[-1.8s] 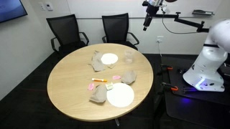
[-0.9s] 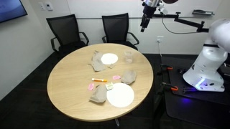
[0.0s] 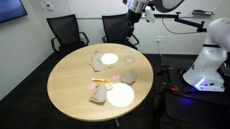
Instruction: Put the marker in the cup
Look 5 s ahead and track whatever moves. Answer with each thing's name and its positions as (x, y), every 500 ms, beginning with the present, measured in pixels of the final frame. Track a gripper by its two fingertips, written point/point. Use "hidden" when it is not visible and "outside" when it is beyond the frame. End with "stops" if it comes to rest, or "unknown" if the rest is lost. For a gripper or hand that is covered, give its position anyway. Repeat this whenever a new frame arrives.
orange and white marker: (100, 80) (100, 80) (100, 80) (100, 80) (100, 80) (100, 80) (100, 80) (99, 78) (98, 77) (98, 70) (104, 58)
gripper: (126, 32)/(126, 40) (117, 43)/(115, 51) (107, 52)/(105, 61) (100, 60)/(98, 69) (97, 66)/(94, 75) (98, 72)/(95, 80) (98, 74)/(96, 82) (98, 78)/(97, 82) (97, 79)/(96, 80) (95, 69)/(94, 71) (102, 57)/(101, 59)

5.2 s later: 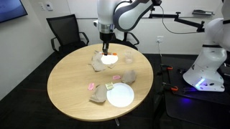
orange and white marker: (108, 54) (110, 53) (111, 50) (111, 47) hidden hidden hidden hidden hidden (130, 42) hidden
gripper: (105, 53)/(105, 55) (107, 53)/(107, 55) (108, 49)/(107, 51) (109, 46)/(108, 48) (111, 43)/(109, 44) (116, 38)/(113, 39) (120, 35)/(118, 36) (123, 35)/(121, 35) (128, 35)/(126, 35) (134, 38)/(131, 38) (136, 39)/(134, 39)

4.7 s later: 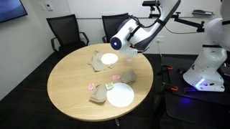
orange and white marker: (132, 43) hidden hidden hidden hidden hidden hidden hidden hidden hidden (129, 57)
gripper: (135, 38)/(133, 38) (136, 40)/(134, 40) (134, 41)/(132, 41) (132, 42)/(130, 42) (131, 45)/(129, 45) (130, 48)/(128, 48) (131, 49)/(127, 49) (130, 48)/(122, 47) (130, 45)/(121, 43) (133, 42)/(123, 41) (133, 38)/(123, 37)

